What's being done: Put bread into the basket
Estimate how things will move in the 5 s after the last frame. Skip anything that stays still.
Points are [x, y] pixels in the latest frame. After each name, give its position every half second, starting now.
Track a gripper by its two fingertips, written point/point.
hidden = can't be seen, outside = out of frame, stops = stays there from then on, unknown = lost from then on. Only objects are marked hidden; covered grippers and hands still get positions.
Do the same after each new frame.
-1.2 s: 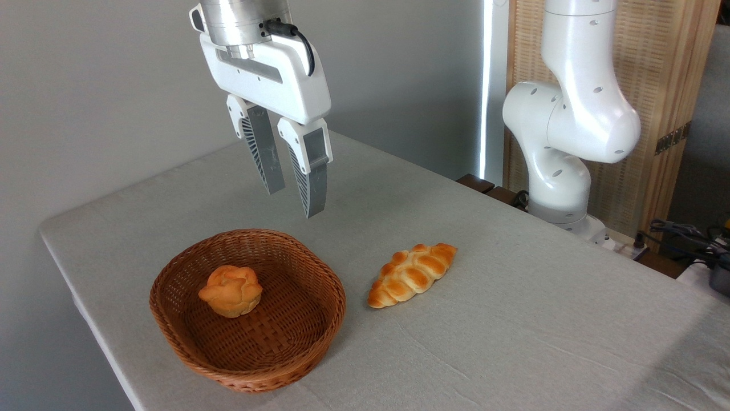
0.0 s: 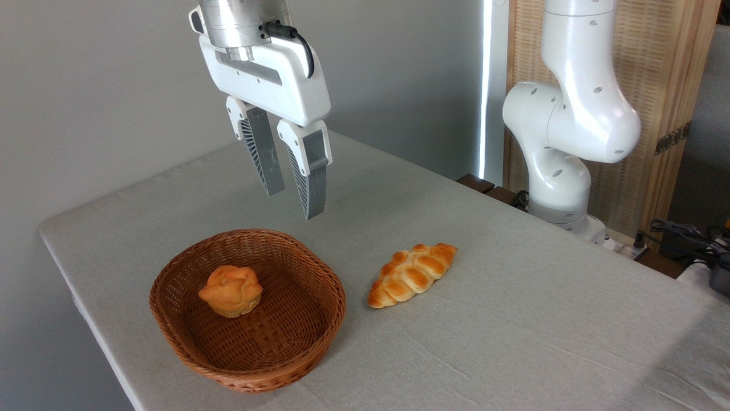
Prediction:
long braided bread loaf: [412, 274] [412, 274] [412, 274] [412, 274] [411, 273] [410, 271] [411, 272] [409, 258] [333, 271] [257, 293] [256, 311]
robot gripper: [275, 193]/[313, 217] [279, 195]/[317, 219] [334, 203]/[374, 225] [374, 233]/[412, 255] [395, 256]/[431, 279] [399, 261]/[430, 280] [403, 263]/[426, 277] [402, 249]/[418, 258] [328, 260]/[343, 271] [254, 274]/[271, 290] [251, 269]/[276, 299]

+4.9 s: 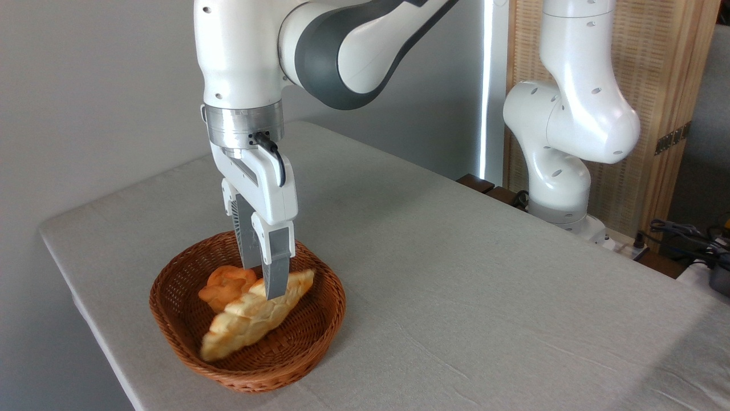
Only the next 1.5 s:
robot gripper: [251, 268]/[276, 298] [249, 257]/[277, 289] [258, 218]/[292, 246] [275, 186]/[314, 210]

